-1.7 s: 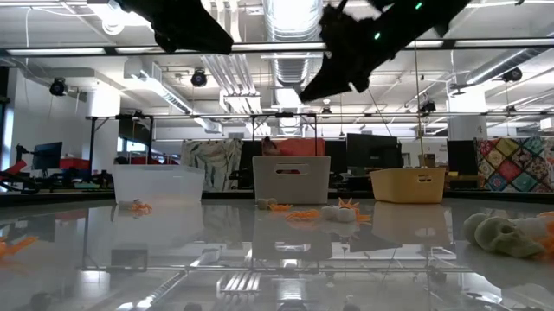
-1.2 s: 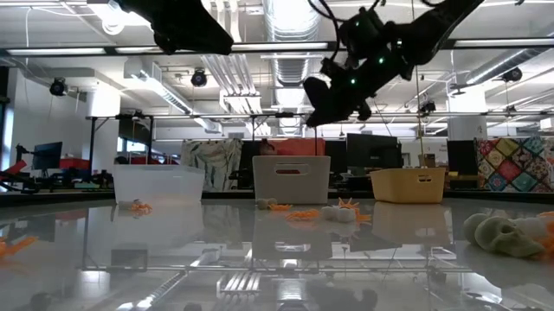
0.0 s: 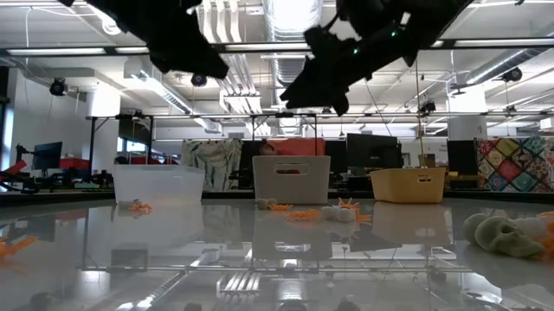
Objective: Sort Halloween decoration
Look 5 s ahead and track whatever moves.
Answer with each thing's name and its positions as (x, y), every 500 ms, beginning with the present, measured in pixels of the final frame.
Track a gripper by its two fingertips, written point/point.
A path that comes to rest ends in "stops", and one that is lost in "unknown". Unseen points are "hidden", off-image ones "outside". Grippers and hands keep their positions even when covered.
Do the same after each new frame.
robot's left gripper: (223, 75)/(225, 70) (225, 142)/(220, 142) (257, 183)/(254, 187) (259, 161)/(258, 163) (257, 170)/(261, 172) (260, 192)/(265, 197) (260, 203)/(265, 209) (259, 203)/(264, 208) (259, 201)/(264, 205) stops
robot's right gripper: (282, 97)/(286, 103) (285, 71)/(286, 79) (300, 58)/(299, 67) (316, 57)/(314, 64) (315, 60)/(313, 67) stops

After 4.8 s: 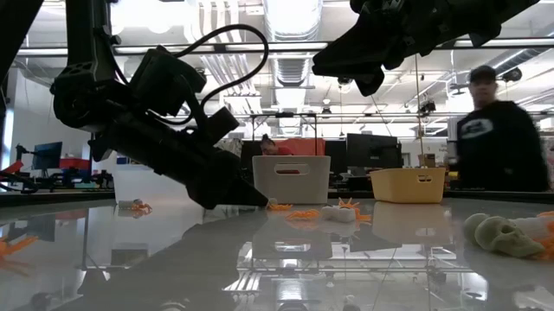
small grey-green toy skull: (262, 204) (256, 194) (265, 99) (259, 33) hidden hidden hidden hidden hidden hidden hidden
robot's left gripper: (260, 200)/(263, 203) (255, 189)/(258, 191) (262, 99)/(263, 94) (257, 34)/(257, 23) (261, 16)/(260, 4) (269, 14)/(267, 2) (269, 15)/(268, 2) (269, 17)/outside (243, 37)/(242, 13) (234, 50)/(234, 28) (239, 65)/(241, 44)
robot's right gripper: (314, 63)/(313, 69) (314, 63)/(313, 69) (312, 64)/(310, 69) (290, 14)/(289, 15) (275, 4)/(275, 3) (267, 14)/(267, 12) (267, 14)/(267, 13) (268, 17)/(268, 17) (299, 79)/(300, 79) (386, 162)/(388, 162) (379, 162)/(386, 160)

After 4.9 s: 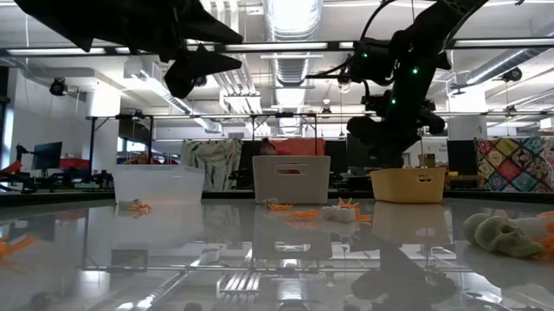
small white ghost figure: (127, 206) (127, 206) (127, 206) (127, 206) (127, 206) (127, 206) (129, 206) (135, 199) (163, 145) (247, 19) (276, 22)
robot's left gripper: (239, 63)/(240, 42) (208, 116)/(213, 100) (131, 164)/(130, 163) (124, 175)/(109, 180) (134, 181)/(125, 187) (129, 197)/(119, 204) (133, 202)/(124, 208) (132, 204)/(131, 205) (166, 150)/(165, 150) (244, 23)/(244, 22) (274, 26)/(274, 25)
robot's right gripper: (379, 161)/(386, 160) (364, 149)/(371, 148) (342, 123)/(347, 123) (344, 127)/(350, 127) (344, 127)/(349, 127) (344, 127)/(349, 127) (343, 126)/(348, 126) (343, 126)/(348, 126) (334, 122)/(338, 122) outside outside

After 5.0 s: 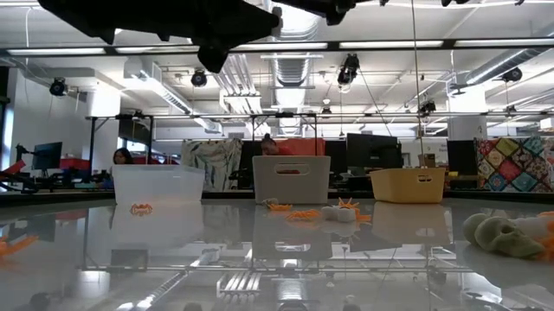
small white ghost figure: (276, 22) (280, 16) (280, 28) (289, 74) hidden hidden hidden hidden hidden hidden hidden
robot's left gripper: (274, 26)/(274, 25) (278, 15)/(278, 14) (278, 17)/(278, 14) (255, 72)/(255, 57) (185, 136)/(188, 125) (137, 169)/(144, 164) (139, 190)/(148, 190) (142, 207)/(149, 211) (150, 204)/(153, 205) (150, 203)/(151, 203) (160, 171)/(160, 171)
robot's right gripper: outside (271, 2)/(273, 7) (272, 5)/(272, 6) (288, 70)/(288, 70) (293, 143)/(298, 144) (286, 124)/(296, 129) stops

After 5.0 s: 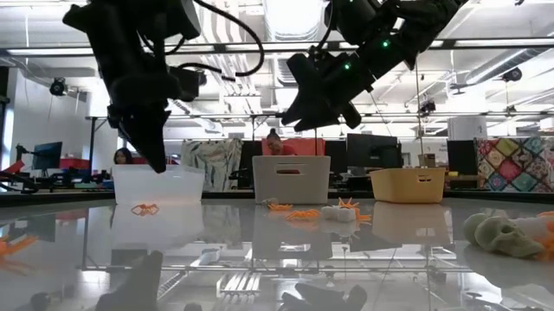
orange plastic spider: (145, 208) (145, 208) (152, 207) (157, 206) (192, 164) (229, 111) (237, 90) (204, 117) (171, 145) (151, 162) hidden
robot's left gripper: (160, 171)/(160, 171) (146, 197)/(152, 199) (143, 207)/(147, 210) (147, 207)/(147, 207) (175, 173)/(175, 173) (221, 105)/(221, 105) (236, 94)/(236, 94) (163, 127)/(163, 127) (150, 157)/(151, 158) (162, 151)/(166, 153) (198, 123)/(202, 123)
robot's right gripper: (284, 122)/(294, 128) (285, 123)/(295, 128) (285, 123)/(295, 128) (285, 124)/(295, 130) (281, 115)/(289, 122) (265, 70)/(268, 78) (264, 65)/(267, 74) (263, 47)/(266, 57) (265, 52)/(269, 65) (277, 68)/(283, 86) (319, 110)/(329, 123)

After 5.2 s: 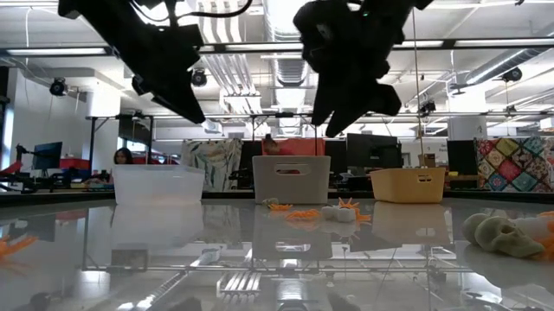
orange plastic spider: (280, 206) (280, 206) (280, 206) (280, 206) (263, 196) (235, 178) (158, 201) (142, 207) stops
robot's left gripper: (198, 121)/(201, 121) (191, 98)/(194, 97) (178, 57)/(179, 53) (180, 68)/(181, 65) (185, 67)/(186, 64) (181, 61)/(181, 57) outside (149, 19)/(147, 13) (132, 93)/(127, 86) (135, 159)/(131, 159) (145, 200)/(143, 206)
robot's right gripper: (318, 125)/(329, 134) (288, 162)/(301, 166) (284, 181)/(284, 178) (285, 212)/(285, 206) (285, 208)/(285, 208) (239, 169)/(239, 169) (175, 99)/(175, 99) (186, 104)/(186, 104) (209, 67)/(209, 67) (236, 67)/(236, 67) (244, 66)/(244, 66)

